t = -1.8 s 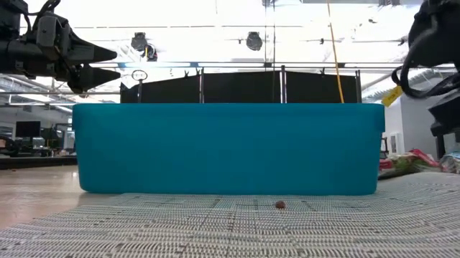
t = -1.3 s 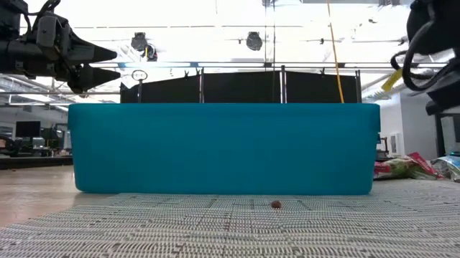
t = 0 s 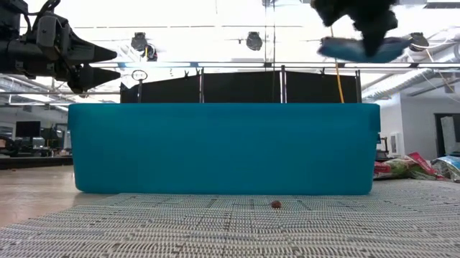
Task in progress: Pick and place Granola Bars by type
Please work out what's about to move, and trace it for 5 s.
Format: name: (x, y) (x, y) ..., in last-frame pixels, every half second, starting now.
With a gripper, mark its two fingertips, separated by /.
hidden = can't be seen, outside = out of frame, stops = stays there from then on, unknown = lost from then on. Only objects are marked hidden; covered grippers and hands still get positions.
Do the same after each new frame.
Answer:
blue granola bar: (364, 49) (284, 68) (236, 87) hidden hidden hidden hidden hidden hidden hidden hidden
robot's right gripper: outside (297, 11)/(297, 11) (246, 48)/(247, 48) (259, 76)/(260, 76) (277, 88)/(277, 88) (275, 100)/(276, 100) (277, 108)/(281, 108) (270, 107)/(287, 106) (263, 89)/(283, 90) (268, 59)/(283, 62) (278, 25)/(281, 32)

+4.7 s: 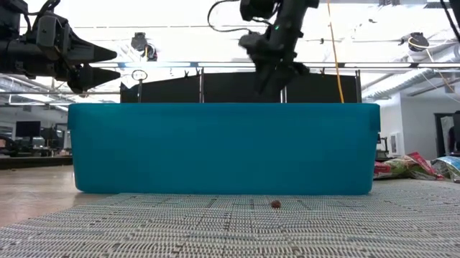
robot's right gripper: (269, 45)/(281, 51) (284, 25)/(283, 31) (304, 44)/(294, 45) (310, 67)/(315, 66) (319, 90)/(334, 90) (315, 107)/(330, 109) (307, 121)/(322, 124) (313, 124)/(323, 125) (332, 110)/(332, 110) (334, 67)/(334, 67) (292, 21)/(292, 21)

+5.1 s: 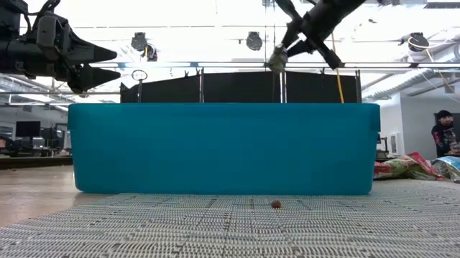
yellow and silver granola bar: (277, 59) (254, 51) (239, 77) hidden hidden hidden hidden hidden hidden hidden hidden
robot's right gripper: (280, 10)/(281, 10) outside (239, 29)/(239, 29) (240, 66)/(240, 66) (247, 94)/(247, 94) (255, 109)/(257, 109) (253, 104)/(271, 102) (244, 55)/(258, 59) (315, 9)/(311, 16) (382, 52)/(362, 59) (376, 81)/(356, 85)

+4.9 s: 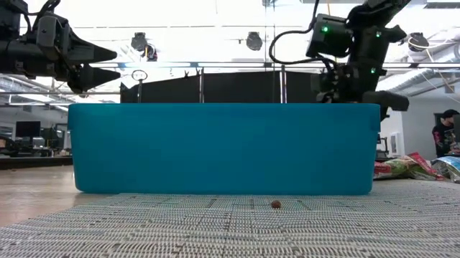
red and teal granola bar: hidden hidden hidden (349, 166) hidden (340, 94) (349, 57) (358, 20) (346, 1) (309, 8) (282, 26)
robot's right gripper: (375, 77)/(355, 81) (376, 101)/(358, 103) (372, 108)/(361, 109) (373, 105)/(373, 105) (365, 83)/(364, 83) (351, 38)/(351, 38) outside outside outside outside outside

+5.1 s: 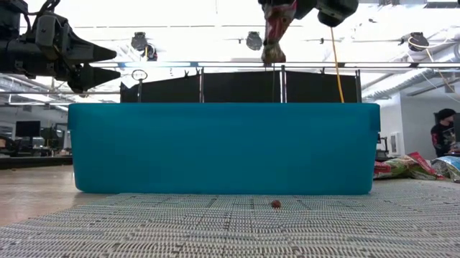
red and teal granola bar: (277, 30) (275, 69) (279, 92) hidden hidden hidden hidden hidden hidden hidden hidden
robot's right gripper: outside outside (297, 24)/(297, 24) (316, 34)/(316, 34) (346, 53)/(346, 53) (340, 59)/(352, 58) (323, 42)/(356, 38) outside/(311, 3) outside outside outside/(403, 26)

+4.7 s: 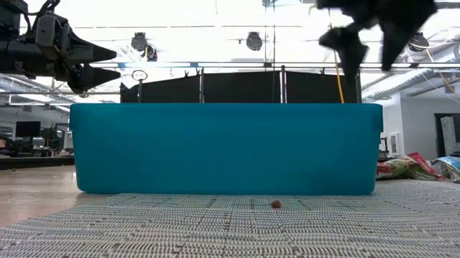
red and green granola bar: (403, 167) (403, 167) (403, 167) (405, 168) (405, 168) (410, 166) (401, 138) (366, 88) (332, 56) (298, 24) (277, 46)
robot's right gripper: outside outside/(408, 41) outside/(406, 63) outside/(429, 78) outside/(436, 74) outside/(454, 66) outside outside outside outside outside

